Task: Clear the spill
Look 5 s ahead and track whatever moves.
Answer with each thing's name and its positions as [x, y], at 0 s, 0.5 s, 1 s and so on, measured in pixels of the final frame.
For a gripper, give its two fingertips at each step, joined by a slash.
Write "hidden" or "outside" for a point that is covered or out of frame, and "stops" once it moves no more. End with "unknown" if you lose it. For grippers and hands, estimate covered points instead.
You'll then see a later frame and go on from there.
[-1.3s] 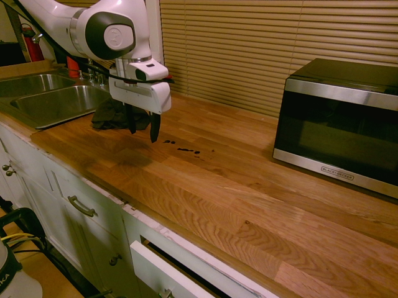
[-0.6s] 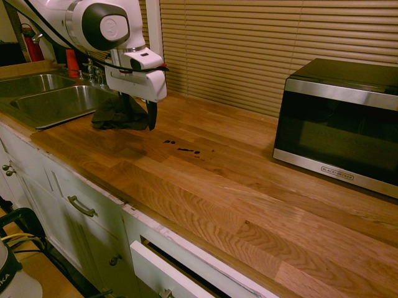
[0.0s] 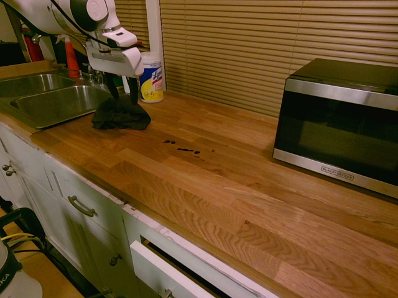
dark cloth: [121, 114] [121, 114] [121, 114] [121, 114] [121, 114] [122, 114] [125, 115] [131, 118] [140, 123] [149, 129] [167, 136]
robot gripper: [116, 100]/[135, 105] [108, 93]/[124, 98] [112, 98]/[123, 103] [114, 102]/[123, 107] [115, 106]/[124, 110] [118, 110]/[124, 112] [124, 111]/[127, 112] [133, 114]/[136, 115] [142, 119]/[145, 120] [152, 123]/[155, 124] [170, 130]/[173, 132]

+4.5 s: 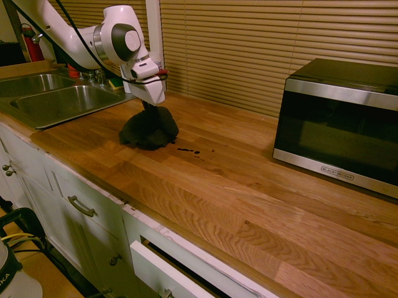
dark cloth: [149, 129] [168, 136] [186, 143] [200, 148] [196, 146] [174, 137] [146, 126] [127, 118] [121, 114] stops
robot gripper: [152, 124]/[155, 125] [171, 131]/[175, 132] [190, 139]/[193, 140] [205, 146]/[208, 147] [198, 142]/[201, 143] [172, 129]/[175, 131] [142, 117]/[145, 118] [123, 109]/[126, 110] [117, 107]/[122, 109] [115, 104]/[122, 107] [113, 100]/[124, 104]

